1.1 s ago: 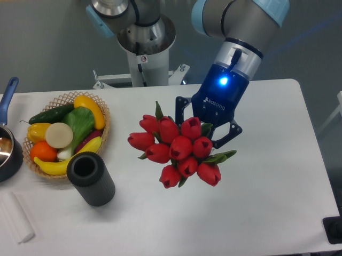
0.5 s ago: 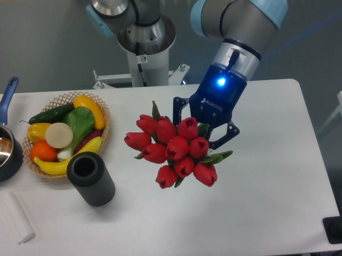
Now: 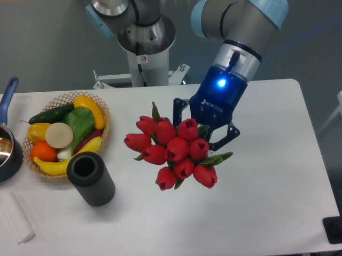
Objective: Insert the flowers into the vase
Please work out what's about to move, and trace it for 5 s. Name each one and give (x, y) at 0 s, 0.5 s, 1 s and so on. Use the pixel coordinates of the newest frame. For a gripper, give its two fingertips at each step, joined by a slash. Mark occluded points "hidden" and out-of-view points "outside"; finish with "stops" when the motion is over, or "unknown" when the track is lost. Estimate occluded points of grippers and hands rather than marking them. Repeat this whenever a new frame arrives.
red tulip bouquet: (175, 150) (144, 152) (109, 135) (83, 121) (63, 118) (45, 118) (50, 130) (56, 140) (61, 149) (67, 155) (73, 159)
gripper: (191, 164)/(176, 155) (159, 175)/(144, 164) (128, 161)/(116, 148) (85, 145)/(76, 130) (58, 134)/(51, 119) (52, 147)/(46, 132) (57, 158)/(51, 143) (61, 160)/(56, 146) (70, 166)/(64, 152) (73, 168)/(67, 154) (80, 175)/(72, 157)

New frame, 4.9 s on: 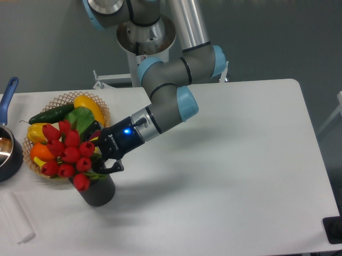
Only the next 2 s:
red tulip bouquet: (72, 159) (76, 162) (80, 164) stops
gripper: (79, 174)/(71, 157) (88, 178)/(73, 148) (104, 174)/(86, 147) (187, 146)/(159, 130) (228, 120)/(201, 106)

